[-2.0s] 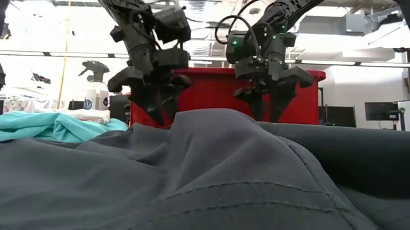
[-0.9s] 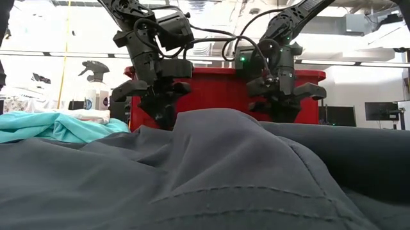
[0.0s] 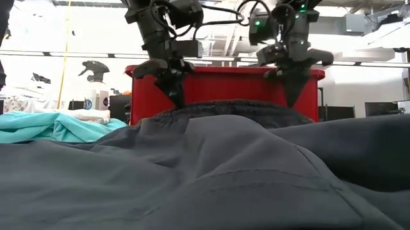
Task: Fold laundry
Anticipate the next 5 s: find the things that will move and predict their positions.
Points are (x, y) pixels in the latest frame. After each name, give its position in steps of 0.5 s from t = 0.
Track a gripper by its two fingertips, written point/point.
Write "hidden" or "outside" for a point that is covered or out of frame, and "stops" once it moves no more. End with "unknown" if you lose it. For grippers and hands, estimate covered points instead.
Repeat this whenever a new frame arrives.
dark gray shorts: (213, 172) (220, 168) (220, 168) (221, 168) (224, 161) (231, 153) (239, 148) (242, 150) stops
robot's left gripper: (181, 107)/(181, 107) (181, 105)/(181, 105) (185, 106)/(185, 106) (188, 105)/(188, 105) (188, 105)/(188, 105) (185, 102)/(185, 102) (183, 101)/(183, 101) (176, 102)/(179, 105) (179, 105)/(181, 105) (171, 114)/(170, 112) (131, 147)/(131, 147)
robot's right gripper: (290, 106)/(290, 106) (290, 99)/(290, 99) (281, 107)/(272, 109) (284, 138)/(274, 137) (281, 121)/(281, 121) (281, 118)/(281, 117) (277, 120)/(279, 118) (283, 120)/(287, 116) (288, 90)/(292, 91) (321, 98)/(321, 98) (350, 148)/(350, 148)

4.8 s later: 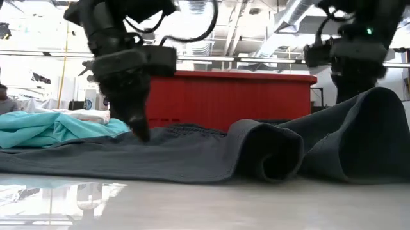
dark gray shorts: (242, 150) (245, 153) (215, 177) (215, 177) (215, 177) (215, 177) (215, 177) (215, 177) (215, 177) (215, 177) (222, 164)
robot's left gripper: (144, 142)/(144, 142) (96, 166)/(96, 166) (95, 119)/(95, 119) (150, 51)/(150, 51) (181, 80)/(181, 81) (186, 99)/(184, 97) (181, 116)/(177, 115) (188, 116)/(186, 116) (187, 119)/(184, 118) (179, 127)/(175, 127) (182, 112)/(182, 112)
robot's right gripper: (340, 128)/(340, 128) (381, 171)/(381, 171) (404, 131)/(403, 132) (327, 85)/(329, 88) (290, 105)/(283, 103) (277, 109)/(270, 108) (284, 136)/(274, 136) (283, 126)/(275, 127) (262, 114)/(253, 114) (271, 136)/(264, 136) (271, 119)/(270, 119)

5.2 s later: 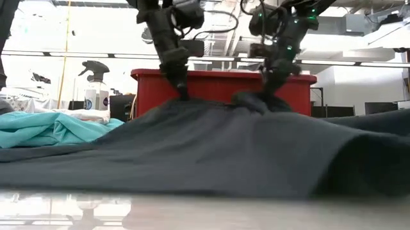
dark gray shorts: (227, 155) (236, 146) (233, 144) (231, 143) (231, 145) (231, 147) stops
red plastic bin: (224, 108) (223, 107) (221, 106) (219, 104) (217, 104) (215, 105) (218, 106) (221, 108) stops
robot's left gripper: (187, 98)/(187, 98) (170, 112)/(170, 112) (173, 107)/(173, 107) (186, 92)/(186, 92) (182, 96)/(182, 96) (182, 93)/(183, 99) (191, 90)/(195, 92) (195, 89)/(200, 92) (196, 90)/(201, 92) (186, 105)/(189, 106) (152, 142)/(159, 145)
robot's right gripper: (258, 101)/(258, 101) (269, 127)/(268, 124) (275, 124)/(276, 120) (269, 105)/(273, 104) (264, 102)/(267, 102) (265, 105)/(269, 104) (266, 98)/(267, 97) (277, 106)/(278, 108) (303, 109)/(301, 114) (282, 113)/(280, 115) (297, 142)/(297, 142)

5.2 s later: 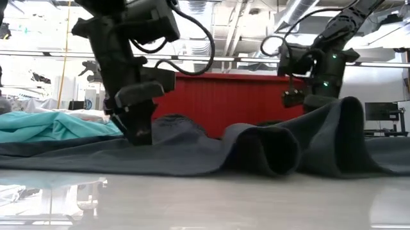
dark gray shorts: (233, 149) (213, 177) (213, 177) (213, 178) stops
robot's left gripper: (138, 152)/(144, 155) (146, 129)/(157, 117) (184, 87)/(191, 87) (160, 129)/(167, 132) (152, 139)/(157, 142) (167, 126)/(173, 127) (169, 76)/(173, 75) (118, 91)/(116, 84) (39, 14)/outside outside outside
robot's right gripper: (312, 152)/(312, 152) (321, 150)/(321, 150) (274, 94)/(274, 95) (268, 98)/(268, 99) (261, 134)/(261, 134) (264, 157)/(265, 157) (268, 111)/(269, 111) (292, 61)/(292, 61) outside/(381, 11) outside outside

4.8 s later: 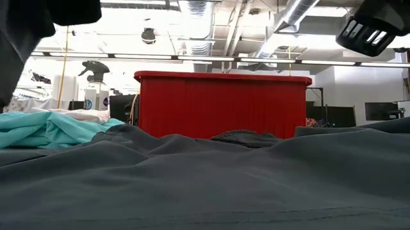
dark gray shorts: (210, 180) (210, 180) (226, 162) (252, 131) (251, 116) (260, 101) (269, 96) (277, 93) (282, 93) (287, 104) (290, 102)
robot's left gripper: outside outside (116, 137)/(116, 137) (228, 68)/(228, 68) (185, 50)/(185, 50) (217, 13)/(217, 13) (193, 12)/(189, 12) outside outside (279, 25)/(279, 25) (292, 14)/(292, 14)
robot's right gripper: outside outside outside (364, 94)/(363, 95) (381, 177)/(381, 177) (314, 154)/(314, 154) (359, 27)/(356, 32) outside outside/(334, 37) outside/(337, 31) outside/(315, 53)

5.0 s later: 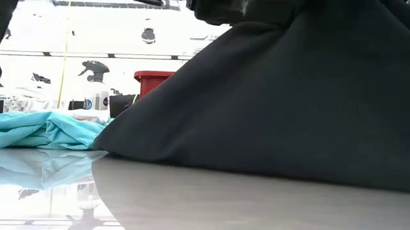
dark gray shorts: (290, 102) (288, 102) (306, 107) (306, 107) (306, 107) (306, 109) (307, 109) (313, 107) (313, 108) (313, 109) (307, 106)
robot's left gripper: (292, 14)/(292, 14) (310, 10)/(310, 10) (202, 49)/(192, 46) (110, 130)/(75, 127) (123, 78)/(101, 81) (100, 103)/(69, 114) (130, 136)/(108, 154) (139, 114)/(119, 130) (125, 132)/(104, 147) (122, 137)/(101, 153) (124, 143)/(119, 147)
robot's right gripper: outside/(315, 53) (329, 28)/(328, 31) outside outside outside outside outside outside outside outside outside

